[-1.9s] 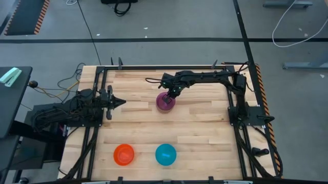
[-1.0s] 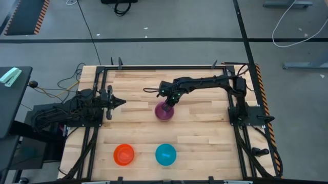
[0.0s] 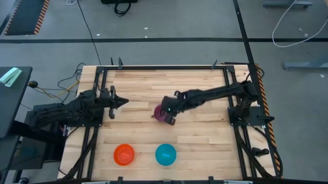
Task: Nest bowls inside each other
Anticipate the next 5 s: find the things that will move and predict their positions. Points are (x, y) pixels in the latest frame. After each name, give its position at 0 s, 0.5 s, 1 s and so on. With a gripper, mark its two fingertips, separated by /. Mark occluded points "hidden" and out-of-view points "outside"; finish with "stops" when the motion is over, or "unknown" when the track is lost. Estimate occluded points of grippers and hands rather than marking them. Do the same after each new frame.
purple bowl: (163, 113) (163, 113) (163, 113) (163, 113) (164, 114) (165, 116) (167, 119) stops
robot's left gripper: (129, 100)/(129, 101) (135, 106)/(135, 107) (139, 106)/(139, 107) (153, 99)/(153, 99) (159, 106)/(159, 106) (159, 115)/(159, 115) (156, 120)/(156, 120) (137, 125)/(137, 125) (126, 132)/(126, 132) (120, 143)/(120, 143) (121, 153)/(121, 153)
robot's right gripper: (168, 111)/(169, 109) (170, 125)/(170, 125) (177, 134)/(177, 134) (176, 136)/(176, 136) (179, 141)/(179, 141) (179, 141)/(179, 141) (179, 144)/(180, 143) (179, 145)/(180, 144) (179, 145)/(180, 144) stops

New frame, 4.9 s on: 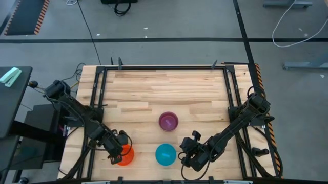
orange bowl: (124, 154) (124, 154) (122, 153) (122, 153) (122, 153) (122, 153) (122, 151) (123, 148) (125, 147) (130, 144) (143, 132)
robot's left gripper: (121, 152)/(121, 153) (120, 148)/(120, 149) (121, 147)/(121, 148) (120, 143)/(120, 143) (122, 141)/(122, 143) (125, 141)/(125, 144) (122, 138)/(123, 143) (123, 138)/(124, 140) (124, 137)/(124, 138) (128, 135)/(128, 135) (144, 121)/(144, 121)

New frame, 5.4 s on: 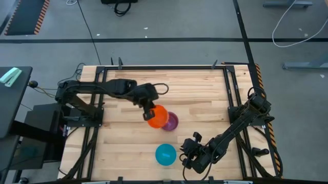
orange bowl: (157, 117) (160, 120) (165, 121) (165, 122) (161, 122) (158, 122) stops
robot's left gripper: (155, 108)/(155, 108) (160, 111)/(160, 111) (166, 113)/(166, 113) (165, 113)/(165, 113) (158, 113)/(158, 113) (155, 113)/(156, 113) (155, 112)/(156, 114) (156, 114)/(157, 117) (144, 127)/(145, 132) (132, 146)/(133, 150) (126, 152)/(127, 156)
robot's right gripper: (181, 149)/(181, 147) (186, 149)/(187, 147) (192, 152)/(193, 150) (193, 151)/(194, 149) (192, 150)/(193, 148) (192, 150)/(193, 148) (192, 150)/(193, 148) (192, 150)/(193, 148) (191, 150)/(192, 148) (180, 150)/(181, 148) (172, 151)/(173, 149)

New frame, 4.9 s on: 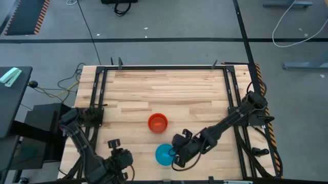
blue bowl: (166, 154) (166, 154) (166, 154) (165, 155) (165, 155) (165, 156) (165, 156) (165, 156) (174, 160) (169, 158) (164, 147)

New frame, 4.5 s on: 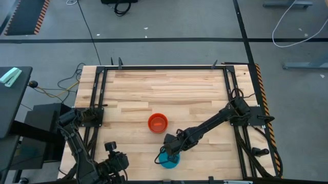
blue bowl: (169, 158) (164, 147) (160, 136) (155, 126) (156, 123) (157, 120) (157, 120) (157, 121) (157, 121) (156, 122) (155, 124)
robot's right gripper: (172, 149)/(172, 149) (171, 147)/(171, 147) (166, 142)/(167, 142) (158, 118)/(158, 118) (159, 111)/(159, 111) (159, 111)/(159, 111) (161, 111)/(161, 111) (161, 114)/(161, 114) (160, 114)/(160, 114) (160, 116)/(161, 115) (158, 116)/(159, 115)

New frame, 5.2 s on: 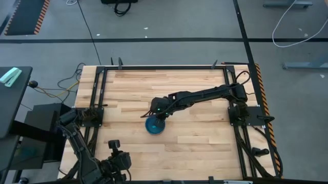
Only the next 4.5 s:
robot's left gripper: (128, 152)/(129, 153) (135, 146)/(135, 146) (131, 127)/(131, 128) (125, 116)/(125, 117) (119, 106)/(120, 106) (115, 98)/(115, 98) (115, 103)/(115, 103) (112, 108)/(112, 108) (111, 93)/(111, 94) (109, 93)/(110, 93)
robot's right gripper: (156, 118)/(157, 116) (155, 122)/(155, 120) (175, 145)/(174, 143) (197, 157)/(196, 154) (207, 166)/(206, 163) (215, 155)/(214, 152) (229, 149)/(227, 147) (238, 145)/(236, 143) (240, 140)/(238, 138) (241, 138)/(239, 136)

